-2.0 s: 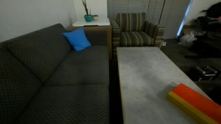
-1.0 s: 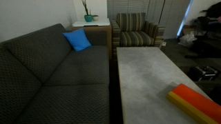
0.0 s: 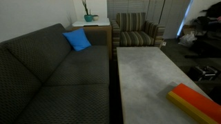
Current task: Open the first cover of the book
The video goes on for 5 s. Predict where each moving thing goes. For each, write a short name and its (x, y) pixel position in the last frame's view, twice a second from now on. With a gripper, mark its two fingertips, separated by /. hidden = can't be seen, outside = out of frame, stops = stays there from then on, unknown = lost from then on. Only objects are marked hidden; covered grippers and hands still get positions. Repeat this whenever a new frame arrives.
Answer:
gripper: outside outside outside outside outside outside outside/(220, 79) outside/(218, 81) (205, 90)/(201, 91) (199, 90)/(195, 91) (198, 96)/(195, 97)

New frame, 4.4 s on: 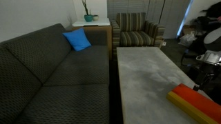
gripper: (200, 90)/(196, 91) (198, 95)/(195, 96) (198, 96)/(195, 97) (196, 94)/(195, 94) (196, 92)/(195, 92) (193, 86)/(193, 86) (190, 72)/(190, 72) (199, 77)/(199, 77) (203, 91)/(203, 91) (203, 96)/(203, 96) (200, 93)/(200, 93)

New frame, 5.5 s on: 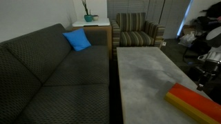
orange book with yellow spine: (198, 107) (198, 107) (198, 107) (197, 108) (196, 108) (196, 108) (195, 108) (195, 107) (194, 106) stops
gripper: (199, 91)/(199, 91) (197, 89)/(197, 89) (198, 93)/(198, 93) (199, 94)/(198, 94) (200, 95)/(200, 95) (202, 97)/(202, 97) (203, 98)/(203, 98) (198, 95)/(197, 95) (190, 89)/(190, 89) (190, 87)/(190, 87) (188, 93)/(188, 93)

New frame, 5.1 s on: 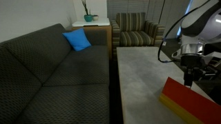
orange book with yellow spine: (193, 107) (192, 108) (191, 109) (190, 110) (187, 111) (185, 112) (184, 113) (184, 113) (183, 111) (183, 108) (184, 107)
gripper: (187, 94)/(187, 94) (182, 96)/(183, 96) (191, 104)/(191, 104) (195, 120)/(195, 120) outside outside outside outside (173, 116)/(173, 116) (166, 99)/(166, 99) (170, 87)/(170, 87)

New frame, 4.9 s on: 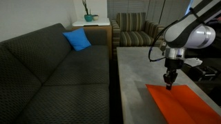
gripper: (168, 90)/(168, 90) (174, 82)/(174, 82) (179, 81)/(178, 81) (183, 79)/(180, 81) (184, 77)/(181, 80) (179, 81)/(180, 86) (170, 90)/(170, 94) (183, 109)/(182, 110) (210, 121)/(210, 121) outside (190, 120)/(190, 120)

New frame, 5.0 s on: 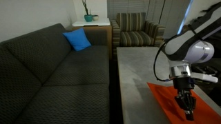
orange book with yellow spine: (184, 106) (184, 106) (184, 106) (182, 103) (179, 97) (176, 92) (175, 88) (175, 86) (175, 84) stops
gripper: (190, 120)/(190, 120) (202, 122)/(201, 122) outside outside (194, 122)/(194, 122) (191, 112)/(191, 112) (189, 104)/(189, 104) (193, 104)/(193, 104) (208, 97)/(208, 97) (216, 81)/(213, 82) (219, 75)/(213, 79)

